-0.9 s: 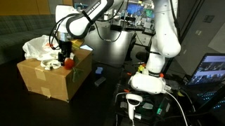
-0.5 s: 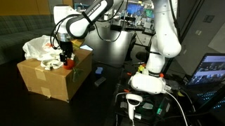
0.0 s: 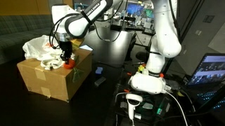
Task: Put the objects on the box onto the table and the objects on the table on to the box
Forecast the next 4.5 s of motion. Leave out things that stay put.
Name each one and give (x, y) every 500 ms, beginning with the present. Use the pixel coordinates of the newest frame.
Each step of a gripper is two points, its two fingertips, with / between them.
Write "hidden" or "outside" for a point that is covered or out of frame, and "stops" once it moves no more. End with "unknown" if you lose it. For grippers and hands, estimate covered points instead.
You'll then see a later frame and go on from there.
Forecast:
red plush radish with green leaves: (72, 68) (72, 68) (78, 66) (88, 73) (91, 77) (88, 90) (88, 97) (89, 99) (90, 98) (90, 98)
gripper: (69, 61)/(67, 64) (68, 62)/(68, 63) (75, 61)/(75, 62) (84, 67)/(84, 68) (86, 72)/(87, 73) (86, 74)/(88, 77) (86, 69)/(88, 75) (97, 58)/(99, 63) (110, 49)/(111, 54) (113, 43)/(114, 49)

